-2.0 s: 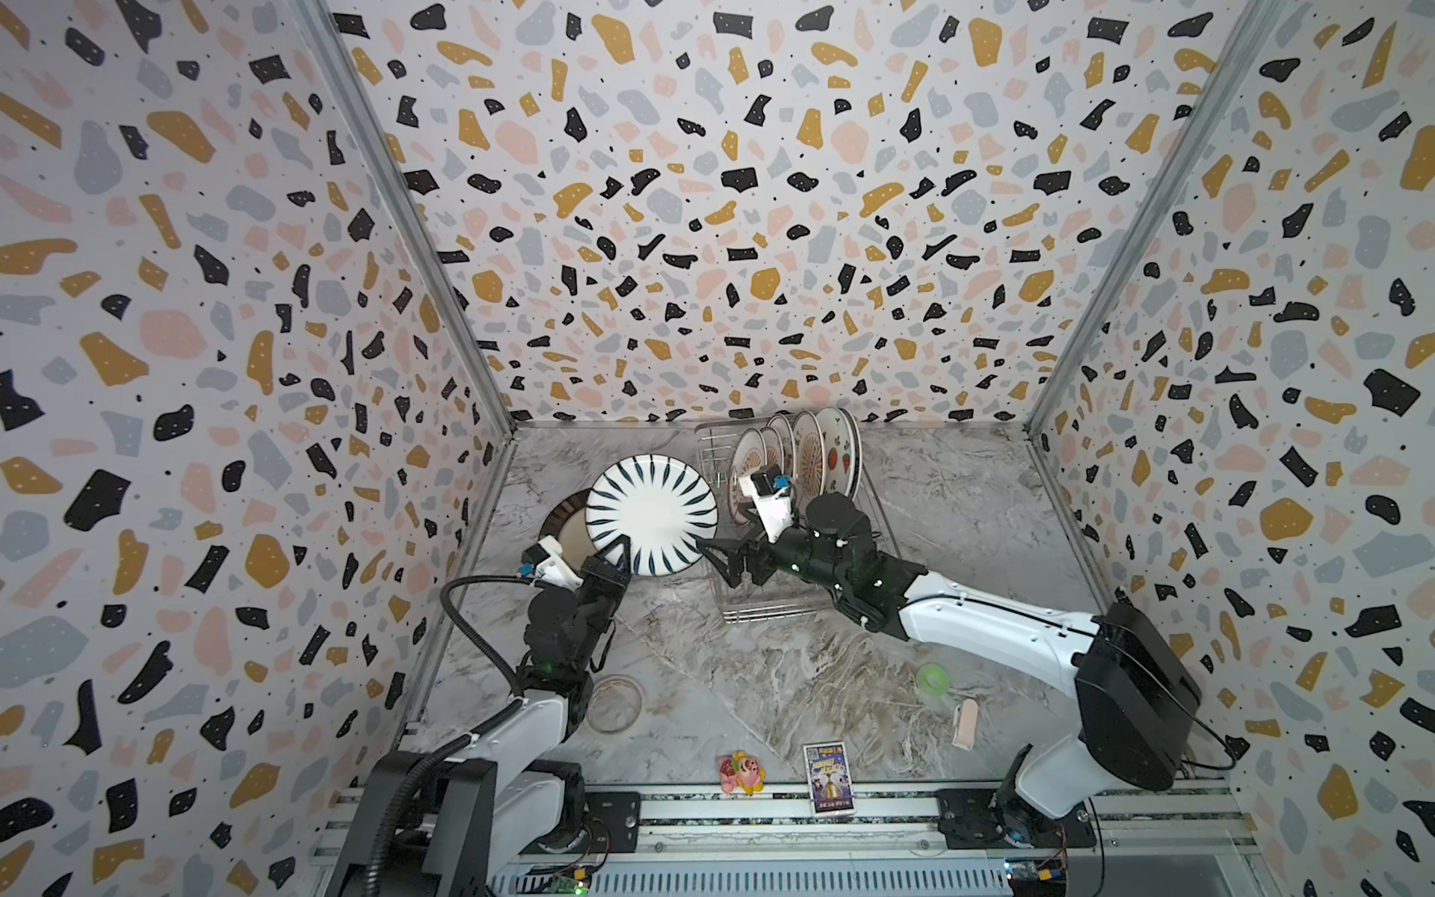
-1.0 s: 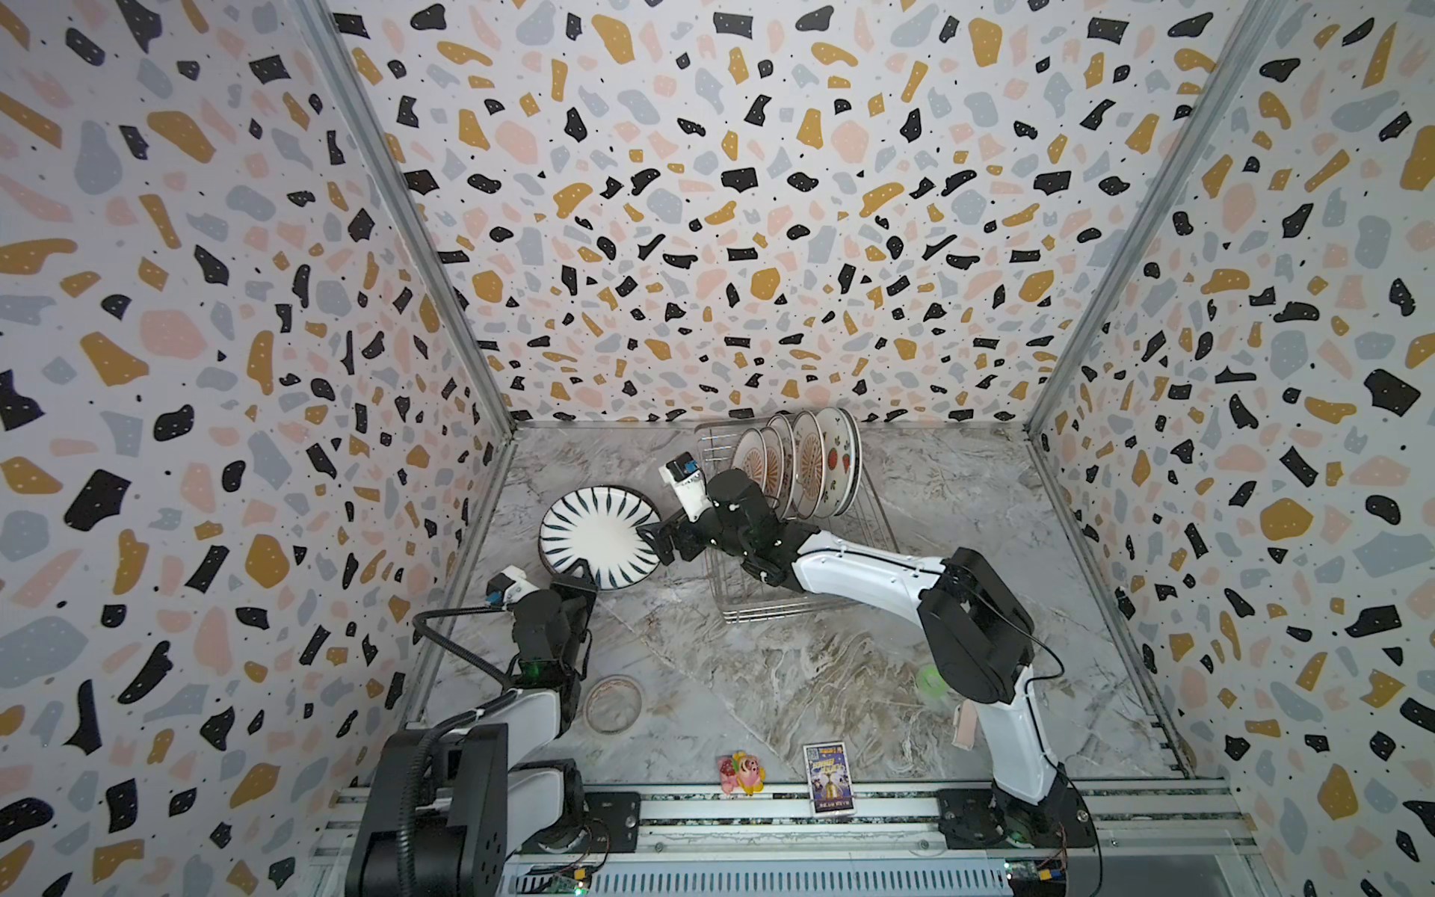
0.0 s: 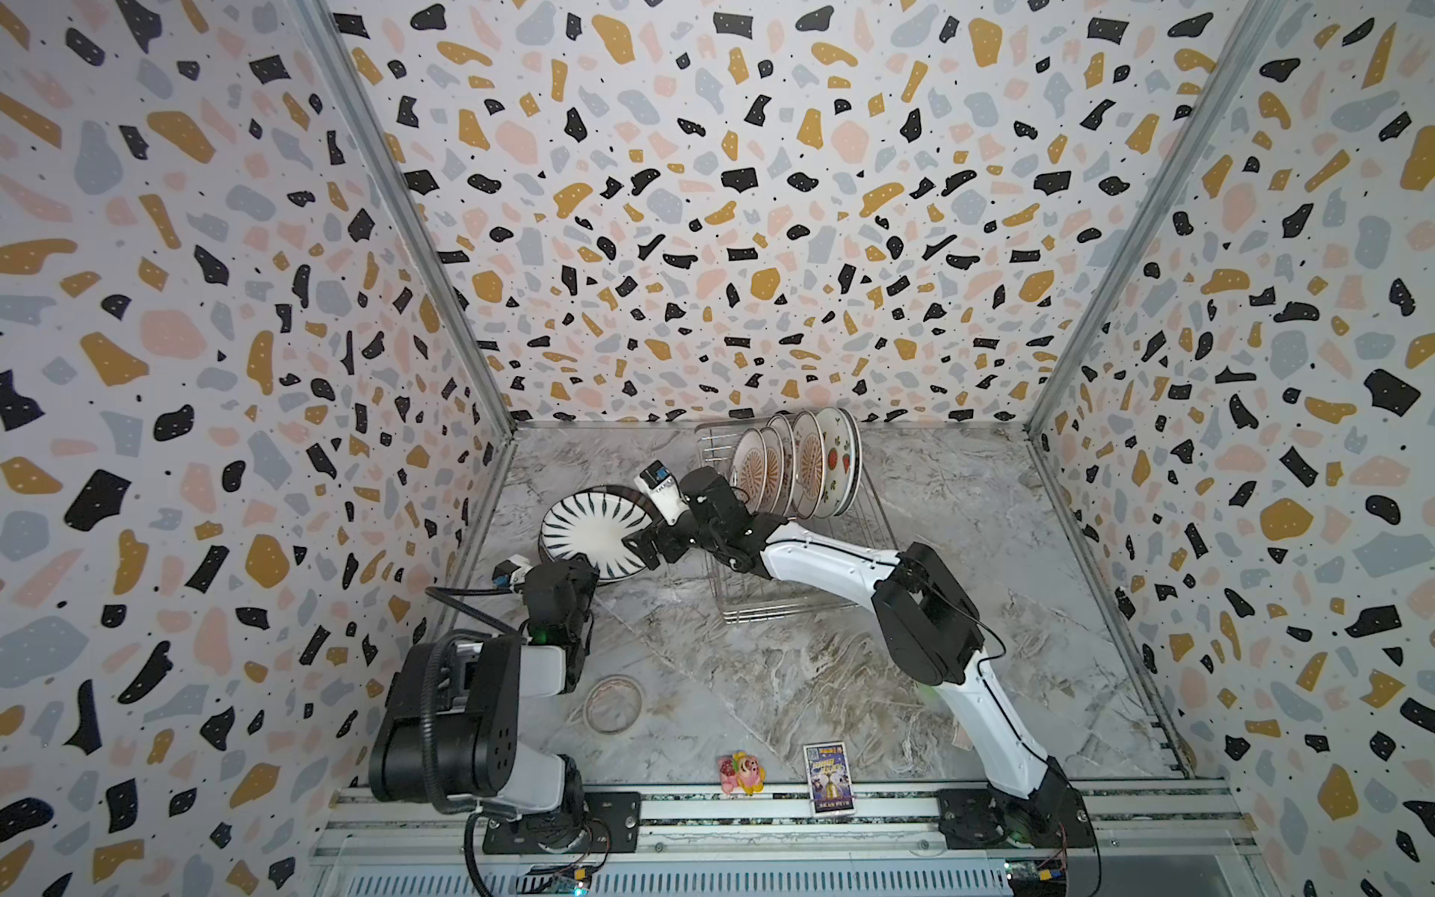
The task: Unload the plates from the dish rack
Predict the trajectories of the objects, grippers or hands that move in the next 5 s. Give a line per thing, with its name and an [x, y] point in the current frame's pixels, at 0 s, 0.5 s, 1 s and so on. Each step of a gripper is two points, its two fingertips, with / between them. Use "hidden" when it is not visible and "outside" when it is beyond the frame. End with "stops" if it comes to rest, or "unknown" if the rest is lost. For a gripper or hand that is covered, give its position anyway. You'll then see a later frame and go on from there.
robot's left gripper: [580, 560]/[582, 554] [582, 553]/[584, 546] [578, 559]/[582, 544] [564, 566]/[575, 537] [555, 567]/[566, 540] [549, 568]/[561, 544] [547, 569]/[560, 546] [544, 570]/[560, 541] [530, 560]/[557, 512] [592, 538]/[633, 504] [669, 536]/[719, 525]
robot's right gripper: [621, 543]/[658, 510] [620, 543]/[657, 509] [617, 541]/[654, 508] [615, 544]/[651, 510] [616, 546]/[652, 513] [616, 548]/[653, 514] [615, 549]/[652, 515] [613, 551]/[650, 516] [611, 560]/[649, 519] [679, 550]/[729, 507] [795, 492]/[853, 479]

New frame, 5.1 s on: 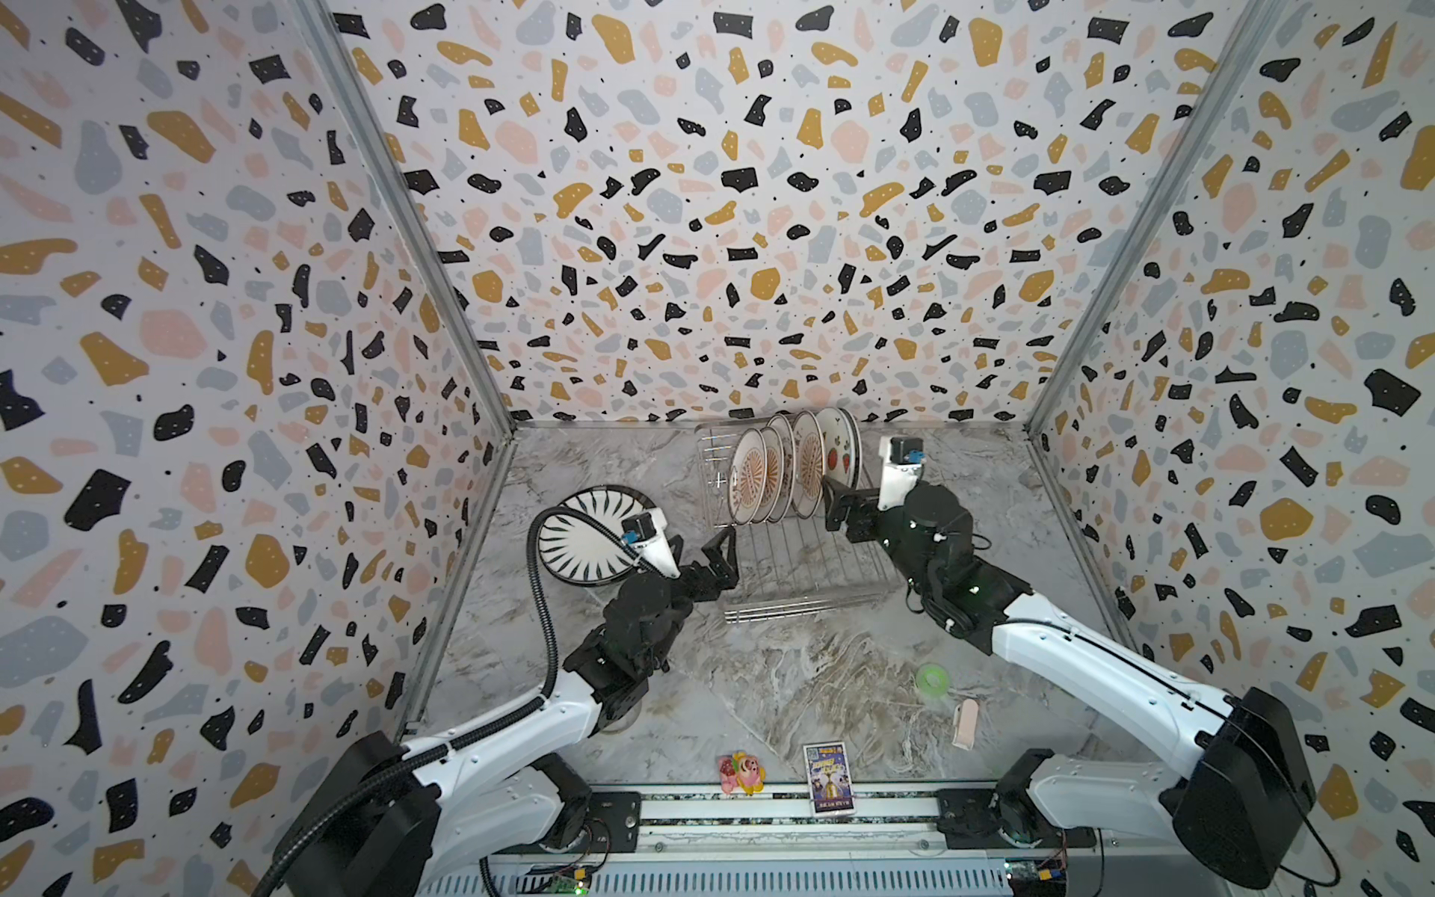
robot's left gripper: [684, 537]/[734, 530] [743, 524]/[791, 529] [765, 523]/[815, 527] [770, 523]/[820, 527] [769, 524]/[820, 528] [754, 521]/[806, 522] [748, 522]/[801, 522] [743, 526]/[796, 525] stops
robot's right gripper: [826, 479]/[883, 474] [852, 474]/[902, 475] [836, 445]/[861, 443] [839, 450]/[855, 449] [839, 445]/[852, 444] [832, 447]/[845, 445] [831, 450]/[842, 450] [826, 450]/[835, 449] [827, 452]/[835, 451] [838, 462]/[847, 460] [854, 466]/[863, 465]

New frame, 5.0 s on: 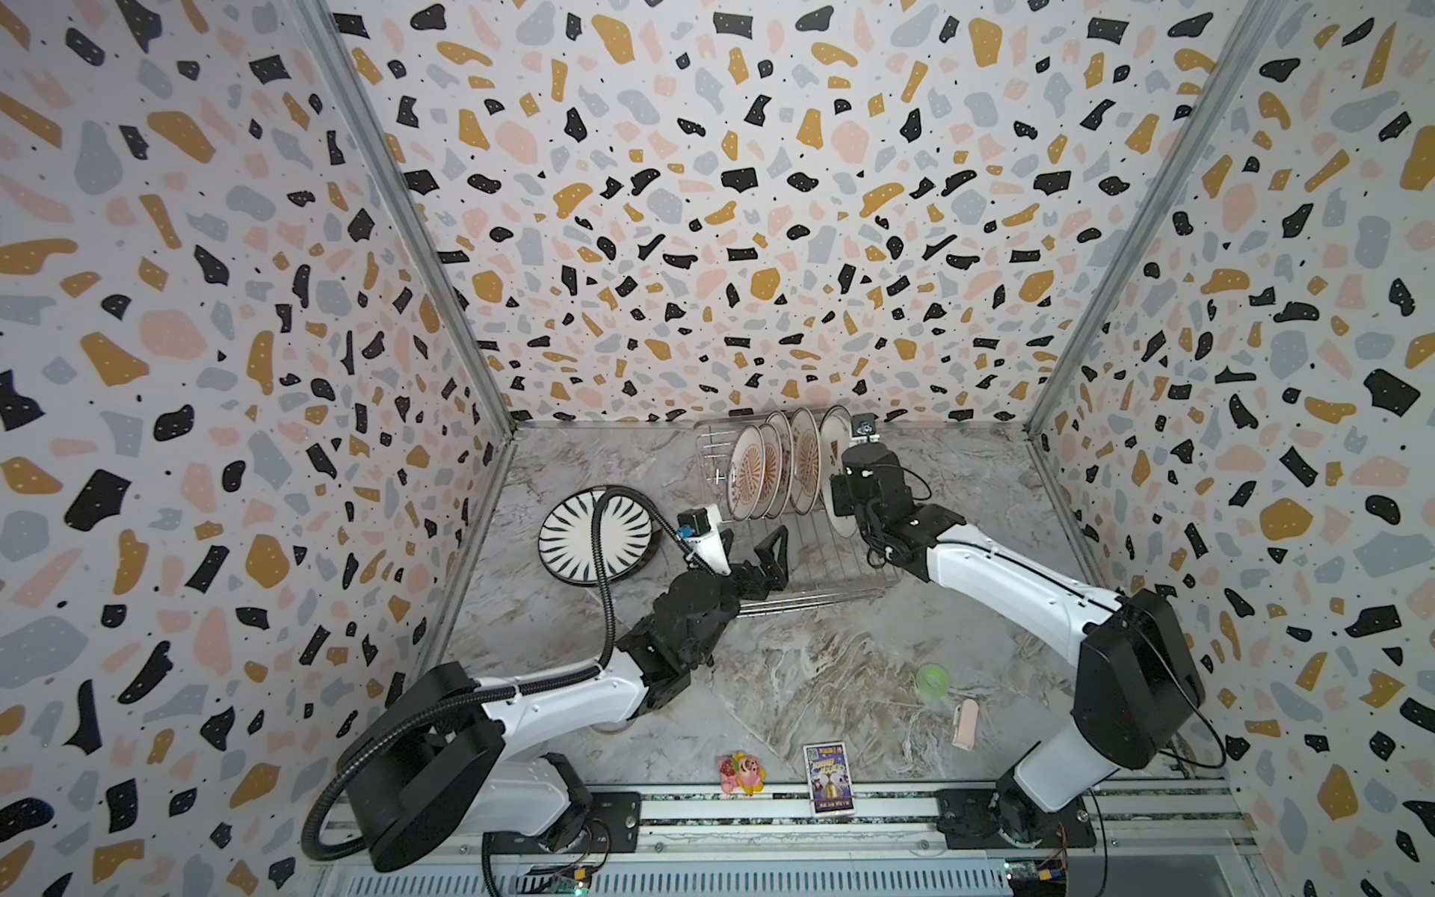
white plate with watermelon pattern: [839, 469] [858, 484] [877, 497] [874, 520] [856, 528] [842, 534] [836, 538] [834, 538] [834, 534] [827, 545] [804, 545]
robot's left gripper: [734, 531]/[786, 530] [735, 531]/[787, 531] [737, 533]/[787, 534] [758, 546]/[805, 554] [768, 556]/[809, 564] [775, 553]/[806, 554] [784, 555]/[800, 554] [789, 559]/[797, 557] [791, 554]/[794, 553] [783, 561]/[786, 560] [760, 565]/[763, 564]
robot's right gripper: [854, 466]/[863, 465] [872, 476]/[882, 476] [902, 490]/[911, 491] [904, 514]/[909, 516] [882, 521]/[885, 522] [871, 527]/[873, 527] [866, 529]/[867, 530] [862, 530]/[864, 530] [862, 527]/[864, 528] [854, 533]/[862, 533] [849, 533]/[863, 530]

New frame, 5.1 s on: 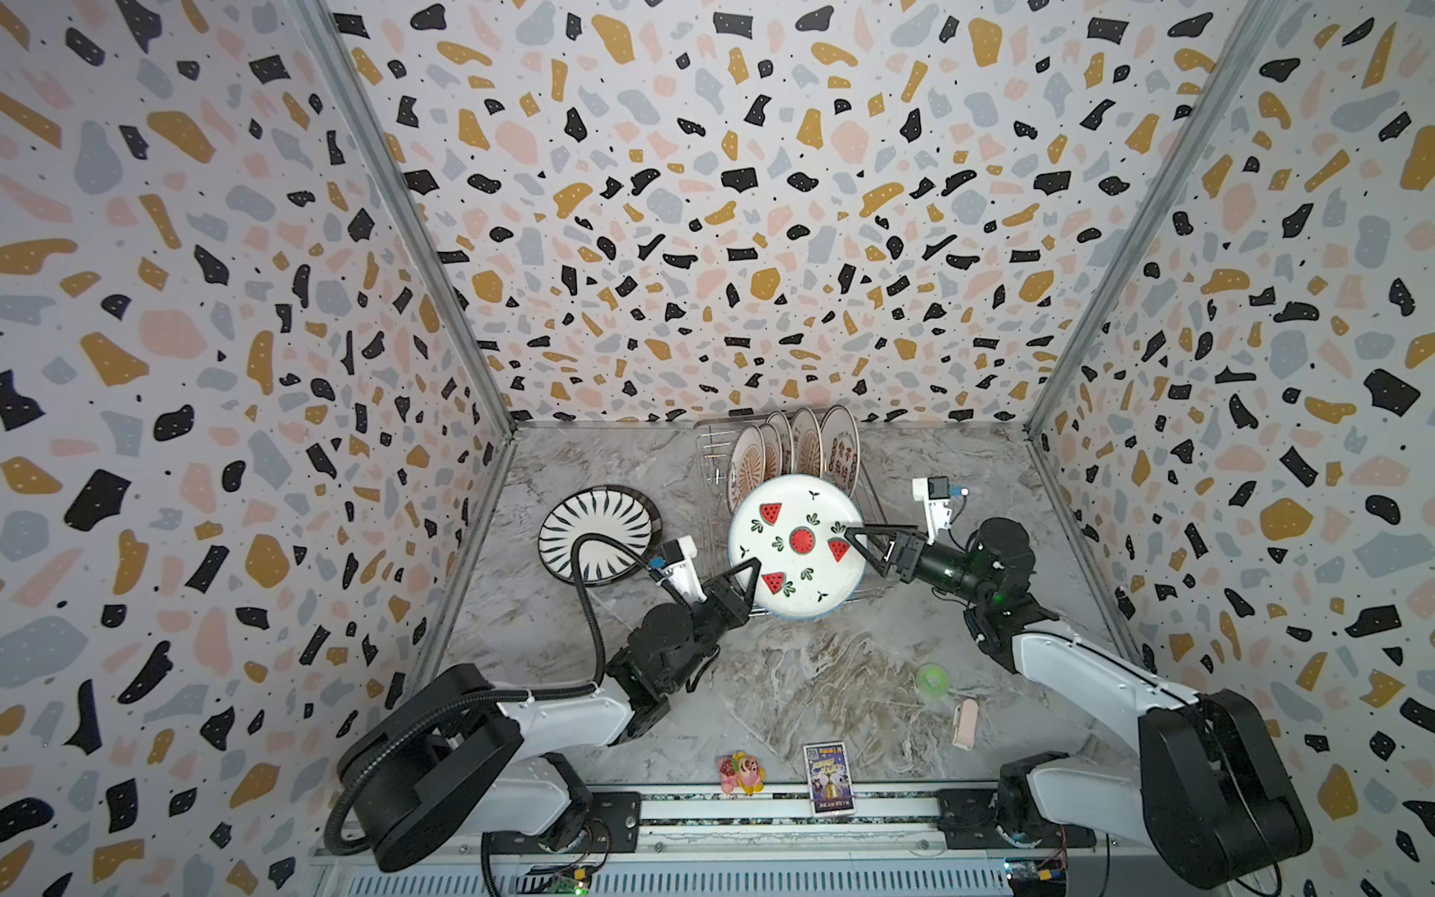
white plate with watermelon pattern: [798, 545] [747, 532] [691, 518] [623, 523] [593, 541] [583, 544] [571, 537] [576, 533] [584, 530] stops
robot's left gripper: [754, 562]/[757, 561] [714, 557]/[716, 555] [656, 547]/[659, 544] [596, 558]/[598, 555] [570, 577]/[571, 572] [562, 576]/[563, 571] [549, 574]/[550, 569] [559, 562]/[559, 557] [563, 563]/[566, 551] [560, 568]/[564, 552] [557, 577]/[562, 556]
robot's right gripper: [847, 533]/[862, 530] [832, 524]/[861, 518] [761, 522]/[798, 500] [671, 555]/[713, 516] [633, 551]/[674, 513] [628, 555]/[667, 517] stops

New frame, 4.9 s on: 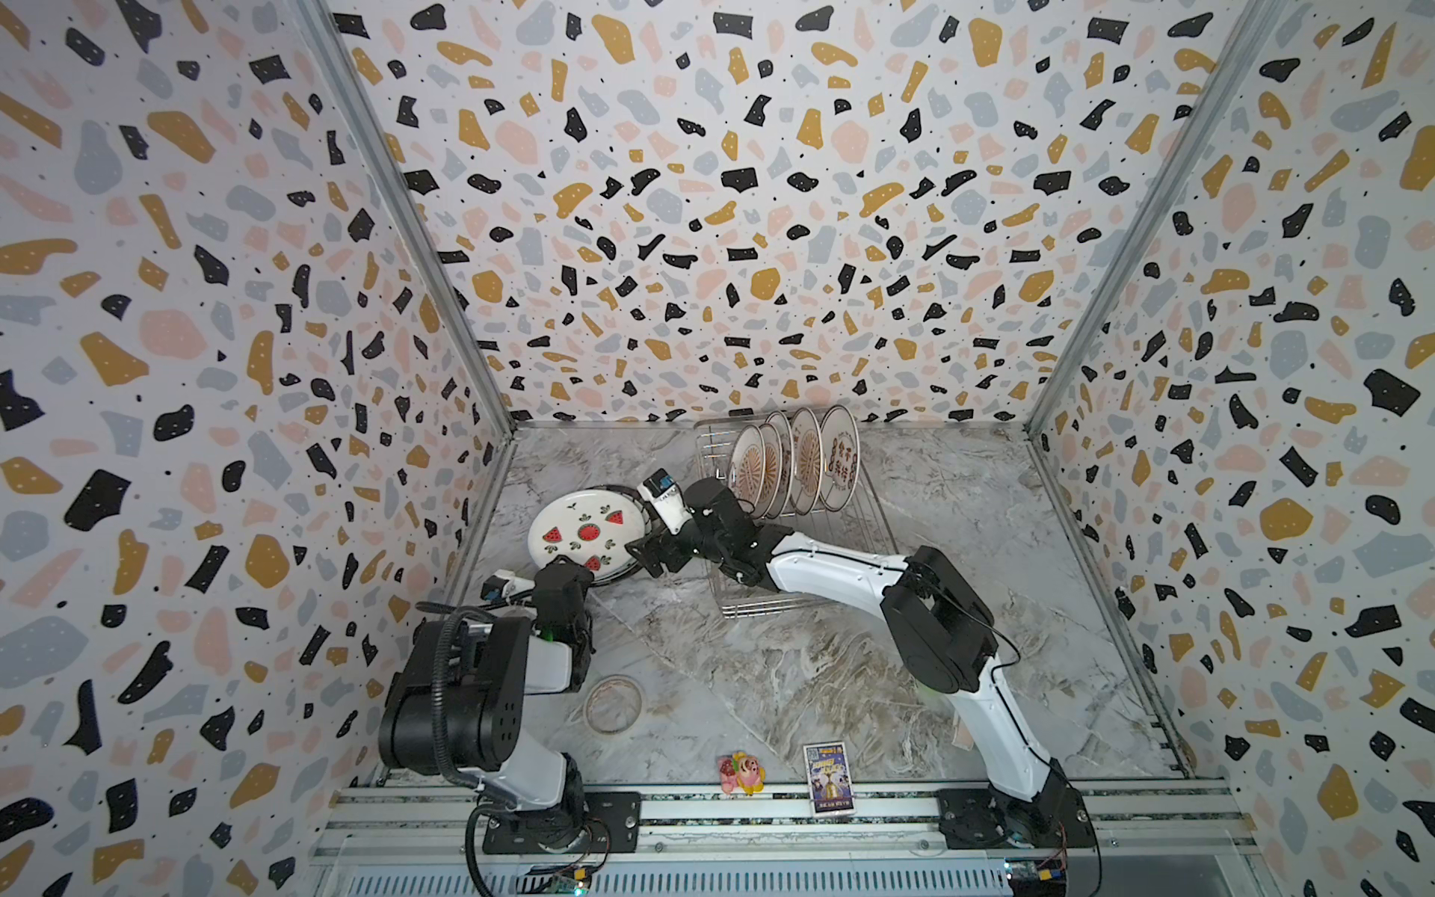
robot's left gripper: [557, 576]/[563, 555] [551, 579]/[559, 554] [535, 580]/[548, 534] [570, 558]/[593, 528] [659, 558]/[693, 549] [708, 549]/[747, 554] [724, 540]/[766, 543] [724, 537]/[766, 540] [717, 539]/[758, 542] stops
robot's right gripper: [624, 549]/[660, 516] [624, 549]/[659, 517] [615, 558]/[654, 520] [670, 519]/[723, 487] [758, 499]/[814, 482] [794, 469]/[833, 461] [789, 453]/[805, 450] [781, 447]/[791, 445] [779, 445]/[788, 443] [783, 451]/[794, 449] [795, 448]/[805, 446]

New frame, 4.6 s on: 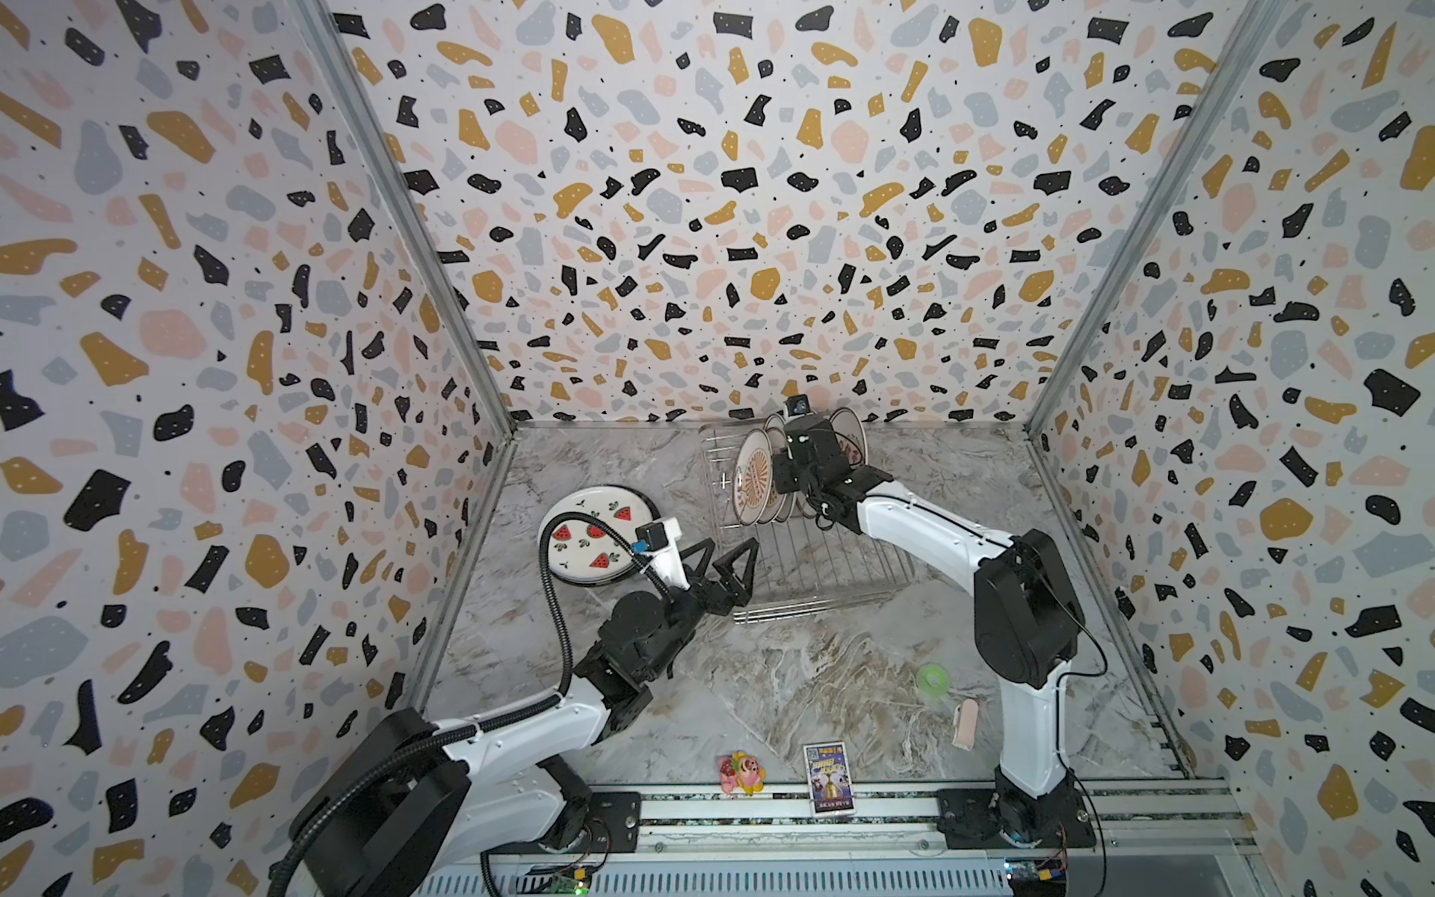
white plate with red Chinese characters: [785, 464] [786, 464] [785, 463] [780, 461] [786, 446] [807, 451] [846, 479] [830, 537] [804, 572] [786, 583] [778, 586]
robot's left gripper: [714, 541]/[756, 543] [713, 544]/[755, 546] [708, 546]/[750, 548] [695, 550]/[736, 551] [692, 552]/[733, 553] [691, 552]/[731, 553] [700, 556]/[738, 559] [709, 565]/[747, 580] [728, 586]/[756, 597] [743, 591]/[750, 593] [739, 596]/[741, 596]
robot's right gripper: [786, 453]/[798, 451] [795, 448]/[806, 446] [789, 452]/[801, 450] [793, 448]/[799, 447] [798, 434]/[803, 433] [823, 436]/[830, 435] [871, 462]/[878, 462] [871, 520]/[874, 520] [835, 554]/[837, 553] [822, 561]/[823, 559] [809, 568]/[813, 564]

